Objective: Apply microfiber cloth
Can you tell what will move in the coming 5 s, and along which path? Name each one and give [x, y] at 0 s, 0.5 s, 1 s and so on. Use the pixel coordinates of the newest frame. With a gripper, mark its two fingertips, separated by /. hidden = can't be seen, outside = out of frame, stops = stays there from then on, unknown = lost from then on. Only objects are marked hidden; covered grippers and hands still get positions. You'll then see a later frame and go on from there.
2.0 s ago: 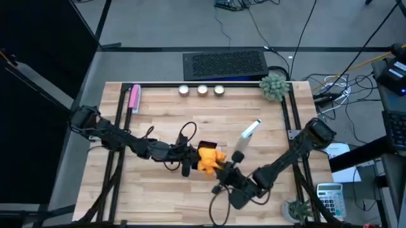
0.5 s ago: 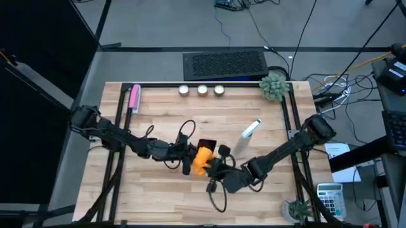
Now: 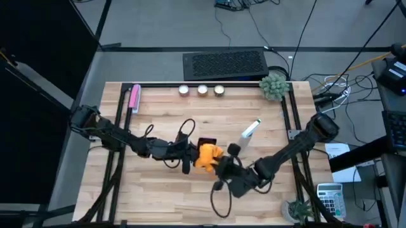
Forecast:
orange microfiber cloth: [209, 157] [211, 168] [207, 163] [218, 162] [204, 149] [221, 175] [234, 186] [238, 192] stops
pink smartphone: [206, 153] [205, 153] [205, 154] [205, 155] [204, 155] [204, 156] [204, 158] [203, 160] [202, 162] [203, 161] [203, 157]
left gripper: [208, 153]/[208, 155] [209, 153]/[209, 156] [208, 154]/[208, 157] [208, 155]/[208, 158] [207, 155]/[207, 158] [208, 155]/[207, 158] [208, 158]/[207, 160] [207, 160]/[206, 162] [205, 165]/[206, 163] [206, 164]/[207, 163] [205, 160]/[206, 158]
right gripper: [211, 163]/[214, 159] [213, 171]/[214, 167] [209, 167]/[212, 163] [223, 167]/[225, 163] [207, 155]/[209, 149] [226, 177]/[228, 174] [229, 184]/[230, 180] [227, 176]/[231, 166] [210, 176]/[214, 167] [200, 172]/[204, 170] [202, 166]/[205, 167]

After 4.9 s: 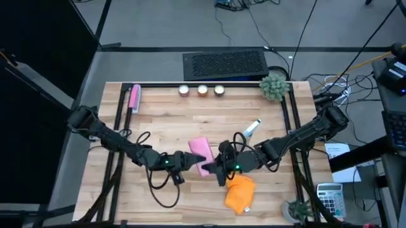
pink smartphone: [202, 157] [207, 153] [211, 149] [205, 148] [207, 147] [203, 144] [200, 141] [200, 139] [208, 137] [215, 139] [223, 142]
left gripper: [206, 160]/[206, 158] [200, 156]/[201, 152] [195, 153]/[197, 146] [196, 150]/[197, 144] [196, 147]/[197, 141] [198, 146]/[197, 140] [198, 147]/[196, 141] [200, 145]/[197, 142] [205, 141]/[204, 138] [212, 143]/[211, 140] [220, 146]/[219, 143]
right gripper: [201, 167]/[204, 168] [207, 161]/[211, 161] [212, 156]/[216, 155] [206, 155]/[210, 152] [207, 154]/[211, 151] [201, 151]/[207, 148] [200, 149]/[205, 145] [204, 147]/[211, 138] [247, 158]/[250, 146] [248, 159]/[252, 148] [244, 159]/[248, 149]

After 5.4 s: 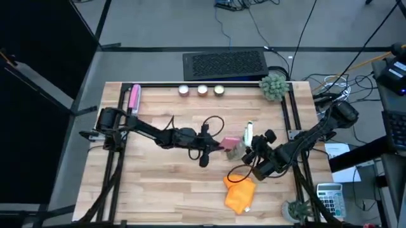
pink smartphone: [228, 144] [219, 148] [210, 151] [205, 151] [204, 151] [204, 152] [204, 152] [204, 152] [205, 145] [213, 139] [223, 136]
clear spray bottle: [240, 144] [235, 150] [230, 157] [228, 160] stops
left gripper: [225, 148]/[224, 145] [215, 151]/[214, 148] [206, 155]/[205, 151] [199, 155]/[199, 151] [199, 155]/[199, 151] [199, 155]/[199, 152] [199, 155]/[199, 152] [199, 155]/[199, 152] [200, 149]/[199, 146] [208, 144]/[207, 141] [219, 141]/[218, 137]
right gripper: [240, 159]/[246, 149] [238, 163]/[242, 153] [235, 166]/[238, 156] [236, 160]/[244, 142] [244, 166]/[250, 148] [244, 165]/[247, 148] [239, 163]/[240, 145] [236, 164]/[237, 146] [235, 161]/[233, 141] [231, 163]/[228, 143] [231, 163]/[229, 143]

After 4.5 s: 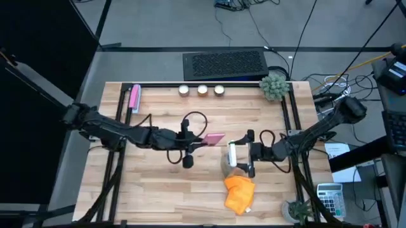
pink smartphone: [213, 139] [223, 136] [230, 135] [231, 136] [230, 136] [226, 135] [216, 134] [210, 143] [215, 146] stops
left gripper: [208, 144]/[207, 141] [219, 141]/[218, 137] [227, 140]/[226, 136] [228, 141]/[226, 138] [227, 141]/[226, 138] [223, 139]/[222, 136] [212, 139]/[211, 135] [206, 148]/[205, 145] [211, 150]/[210, 147] stops
right gripper: [231, 163]/[228, 143] [231, 163]/[229, 143] [231, 163]/[229, 143] [231, 161]/[229, 144] [230, 156]/[230, 148] [230, 163]/[230, 145] [233, 161]/[231, 143] [235, 160]/[232, 142] [234, 160]/[233, 143] [235, 159]/[235, 142] [238, 160]/[237, 141]

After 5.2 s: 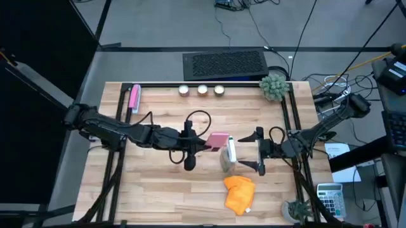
pink smartphone: [216, 142] [216, 143] [219, 138] [223, 133] [226, 129] [226, 129] [225, 128] [217, 126] [212, 128] [207, 130] [206, 133]
clear spray bottle: [228, 156] [228, 156] [229, 158] [229, 159] [229, 160] [229, 158] [227, 154] [230, 160] [236, 157] [242, 154] [242, 155]
left gripper: [212, 146]/[211, 143] [212, 148]/[211, 145] [216, 143]/[215, 140] [220, 138]/[219, 135] [223, 134]/[222, 131] [224, 134]/[223, 132] [222, 134]/[221, 131] [214, 131]/[213, 128] [208, 133]/[207, 130] [202, 135]/[202, 132] [200, 137]/[200, 134]
right gripper: [238, 161]/[237, 141] [236, 160]/[235, 140] [234, 161]/[233, 141] [232, 162]/[231, 142] [231, 162]/[230, 144] [230, 158]/[229, 146] [230, 154]/[228, 144] [234, 159]/[230, 140] [237, 160]/[236, 143] [239, 162]/[243, 145] [249, 175]/[250, 162]

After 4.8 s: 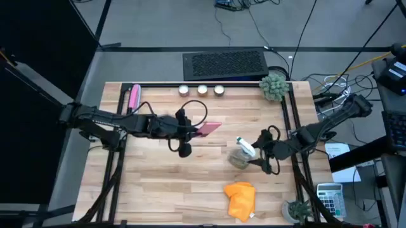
orange microfiber cloth: [241, 200] [241, 200] [241, 200] [234, 195] [218, 179] [216, 173] [214, 173] [216, 167] [222, 167] [219, 176] [213, 181]
pink smartphone: [207, 129] [204, 139] [203, 160] [210, 169] [214, 166] [216, 166] [216, 168] [215, 169] [215, 171] [217, 169] [219, 166]
left gripper: [202, 134]/[201, 130] [199, 143]/[199, 140] [197, 165]/[197, 161] [206, 174]/[206, 171] [210, 171]/[210, 167] [211, 171]/[211, 168] [211, 173]/[211, 170] [210, 174]/[210, 171] [210, 176]/[210, 172] [212, 174]/[212, 171] [213, 171]/[213, 168]
right gripper: [247, 161]/[250, 146] [251, 196]/[251, 184] [233, 200]/[237, 191] [228, 193]/[230, 190] [219, 184]/[221, 180] [217, 178]/[219, 174] [216, 178]/[218, 174] [218, 172]/[220, 167] [224, 174]/[226, 169] [220, 182]/[222, 177] [213, 185]/[216, 181]

